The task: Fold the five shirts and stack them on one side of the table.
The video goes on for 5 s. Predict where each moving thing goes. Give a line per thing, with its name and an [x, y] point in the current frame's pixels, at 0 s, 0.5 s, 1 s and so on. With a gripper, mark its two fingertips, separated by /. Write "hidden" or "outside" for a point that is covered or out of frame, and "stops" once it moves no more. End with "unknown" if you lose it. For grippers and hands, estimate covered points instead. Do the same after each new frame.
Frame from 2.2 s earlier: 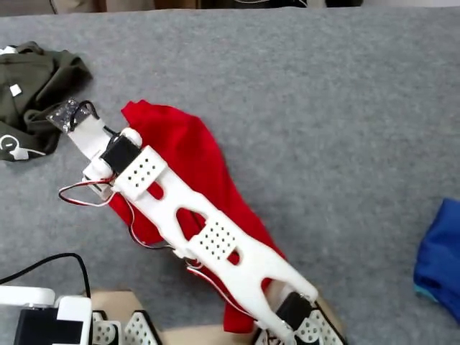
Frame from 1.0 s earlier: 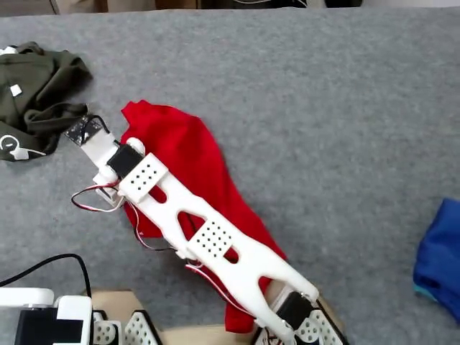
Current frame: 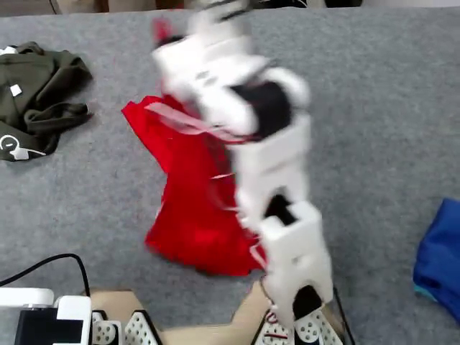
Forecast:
red T-shirt: [201, 180] [248, 154] [276, 151] [291, 162] [291, 162] [291, 162] [291, 162] [291, 161] [284, 155] [264, 160] [262, 160]
left gripper: outside [78, 194]/[72, 196] [128, 209]/[123, 209] [213, 234]/[208, 232] [218, 252]/[215, 249] [216, 261]/[210, 254] [210, 258]/[206, 254] [202, 252]/[199, 249] [165, 207]/[162, 204] [113, 173]/[109, 170] [105, 171]/[101, 168]
right gripper: [162, 37]/[167, 34] [324, 21]/[330, 20] [411, 60]/[416, 62] [447, 137]/[451, 140] [445, 138]/[449, 142] [444, 138]/[448, 142] [444, 138]/[448, 142] [451, 129]/[455, 132] [435, 116]/[453, 124] [327, 88]/[354, 91] [231, 105]/[256, 101]

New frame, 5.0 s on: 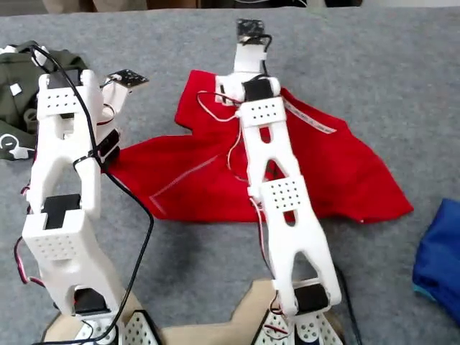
red T-shirt: [262, 160] [262, 160] [265, 166] [268, 183] [270, 206] [272, 215] [272, 215] [272, 215] [272, 215] [272, 215] [266, 204]
left gripper: [105, 171]/[101, 168] [105, 171]/[101, 168] [102, 171]/[98, 168] [97, 184]/[93, 181] [96, 216]/[92, 213] [97, 231]/[93, 229] [98, 235]/[94, 232] [99, 236]/[95, 233] [99, 236]/[95, 233] [99, 236]/[95, 233] [97, 219]/[92, 216]
right gripper: [231, 105]/[256, 101] [243, 111]/[263, 108] [263, 125]/[269, 124] [281, 158]/[287, 158] [286, 211]/[293, 211] [288, 231]/[295, 230] [279, 180]/[300, 180] [252, 176]/[280, 172] [259, 180]/[278, 176] [261, 179]/[271, 178] [266, 155]/[272, 154]

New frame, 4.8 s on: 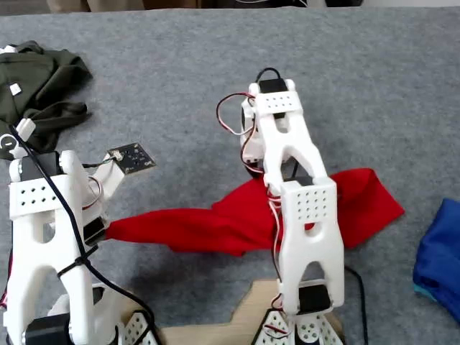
red T-shirt: [272, 215] [257, 187] [236, 149] [229, 125] [244, 153] [230, 154] [210, 128] [212, 132] [212, 131] [215, 145] [217, 158]
left gripper: [99, 236]/[95, 233] [93, 194]/[88, 191] [67, 142]/[61, 139] [22, 112]/[16, 112] [2, 129]/[0, 132] outside [78, 78]/[71, 77] [101, 72]/[95, 71] [102, 70]/[96, 70] [100, 105]/[95, 105] [100, 138]/[95, 138]
right gripper: [262, 179]/[267, 178] [274, 120]/[280, 118] [318, 52]/[325, 51] [374, 4]/[382, 4] outside outside [331, 4]/[338, 4] [306, 8]/[313, 7] [300, 12]/[307, 12] [302, 39]/[308, 39] [303, 72]/[310, 72]

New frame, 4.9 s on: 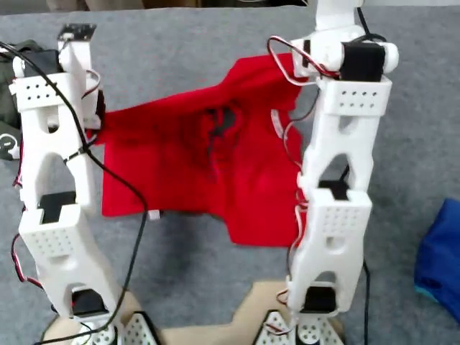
red T-shirt: [217, 157] [219, 164] [221, 171] [223, 178] [223, 178] [222, 178] [221, 178] [221, 178] [221, 178] [217, 175] [215, 169]
left gripper: [99, 134]/[94, 134] [105, 156]/[100, 156] [111, 178]/[106, 178] [117, 201]/[112, 201] [117, 201]/[112, 201] [128, 207]/[108, 204] [132, 183]/[102, 180] [135, 158]/[110, 160] [144, 149]/[126, 155] [137, 151]/[124, 152] [125, 144]/[119, 145]
right gripper: [303, 61]/[309, 61] [306, 118]/[313, 118] [310, 175]/[317, 175] [314, 231]/[321, 231] [308, 236]/[315, 236] [306, 238]/[319, 237] [312, 217]/[334, 214] [301, 177]/[325, 174] [274, 135]/[298, 132] [280, 130]/[295, 129] [293, 120]/[300, 120]

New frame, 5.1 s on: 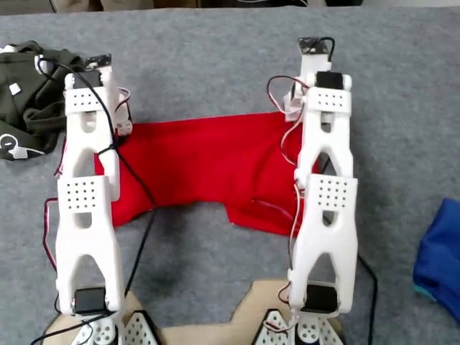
left gripper: [123, 142]/[118, 143] [114, 139]/[109, 139] [107, 154]/[101, 155] [99, 170]/[93, 172] [96, 187]/[89, 188] [98, 205]/[91, 206] [98, 205]/[91, 206] [98, 205]/[91, 206] [98, 205]/[91, 206] [98, 205]/[91, 206] [97, 212]/[90, 214]
right gripper: [295, 119]/[300, 119] [308, 114]/[313, 114] [290, 143]/[297, 141] [272, 172]/[281, 169] [260, 190]/[270, 186] [257, 190]/[267, 187] [257, 205]/[267, 202] [243, 218]/[253, 214] [237, 214]/[247, 210] [247, 192]/[255, 188] [273, 216]/[279, 209]

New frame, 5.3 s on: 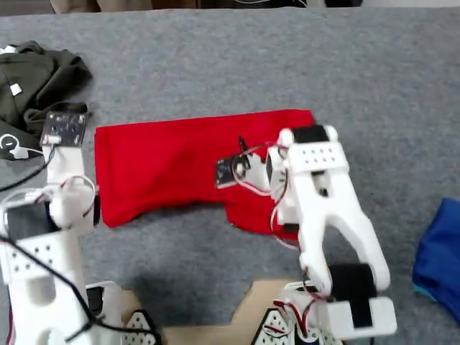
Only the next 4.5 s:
left gripper: [96, 217]/[90, 218] [99, 234]/[93, 235] stops
right gripper: [289, 231]/[293, 221] [285, 243]/[286, 220] [282, 234]/[283, 226] [282, 227]/[284, 222] [280, 207]/[282, 202] [277, 185]/[279, 180] [274, 162]/[276, 157] [275, 148]/[277, 137] [279, 161]/[281, 146] [277, 214]/[278, 196]

